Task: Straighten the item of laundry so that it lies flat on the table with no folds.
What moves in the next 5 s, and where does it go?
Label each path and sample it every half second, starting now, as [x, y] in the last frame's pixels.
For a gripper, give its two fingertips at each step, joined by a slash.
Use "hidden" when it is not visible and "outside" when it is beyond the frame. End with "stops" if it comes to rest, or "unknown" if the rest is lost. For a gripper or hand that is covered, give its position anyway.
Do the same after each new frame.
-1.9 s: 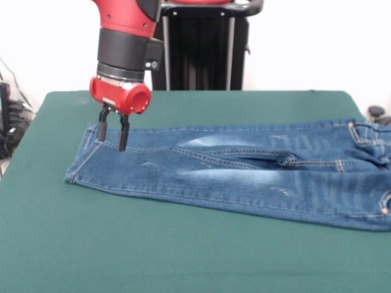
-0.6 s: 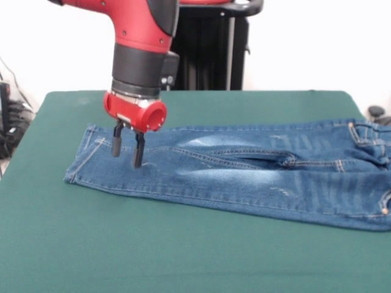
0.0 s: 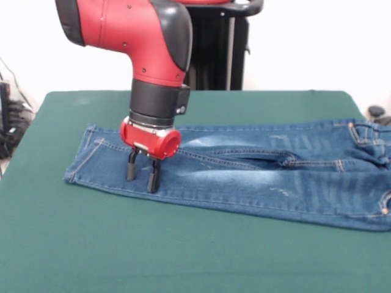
blue denim jeans: [252, 171] [251, 171] [250, 172] [247, 173] [244, 175] [241, 176] [240, 176] [238, 177] [236, 177] [234, 179] [229, 180]
gripper: [149, 191]/[134, 183] [150, 192]/[132, 184] [145, 197]/[127, 189] [137, 204]/[119, 196] [129, 210]/[110, 201] [124, 213]/[104, 205] [123, 214]/[103, 205] [120, 215]/[99, 206] [116, 216]/[96, 207] [111, 218]/[91, 208] [104, 220]/[84, 209]

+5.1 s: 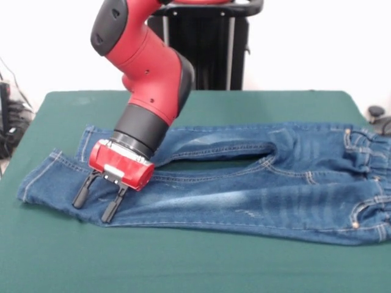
blue denim jeans: [229, 180] [225, 181] [225, 181] [221, 180] [209, 179] stops
gripper: [102, 220]/[81, 209] [97, 221]/[76, 210] [95, 220]/[74, 209] [90, 205]/[69, 197] [66, 197]/[50, 188] [90, 193]/[71, 185] [65, 156]/[50, 147] [46, 130]/[33, 121] [75, 142]/[63, 134] [102, 140]/[90, 133] [120, 138]/[107, 131]

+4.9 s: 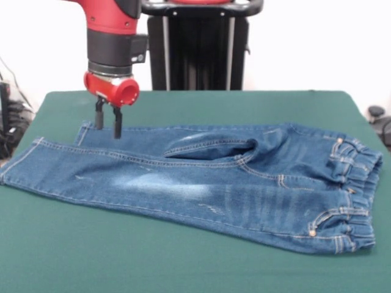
blue denim jeans: [210, 179] [210, 179] [210, 179] [210, 179] [210, 179] [210, 179] [210, 179] [209, 179] [207, 179] [201, 177] [192, 172]
gripper: [114, 138]/[102, 130] [135, 142]/[122, 135] [145, 143]/[131, 136] [145, 143]/[130, 137] [142, 143]/[129, 135] [142, 143]/[131, 133] [141, 143]/[131, 132] [141, 143]/[130, 130] [130, 138]/[120, 124] [106, 127]/[99, 111] [94, 120]/[87, 105]

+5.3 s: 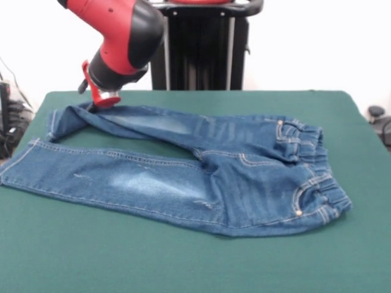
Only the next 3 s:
gripper: [87, 112]/[82, 97] [95, 97]/[90, 83] [94, 111]/[85, 100] [98, 122]/[86, 114] [100, 127]/[87, 120] [99, 130]/[88, 122] [117, 126]/[107, 117]

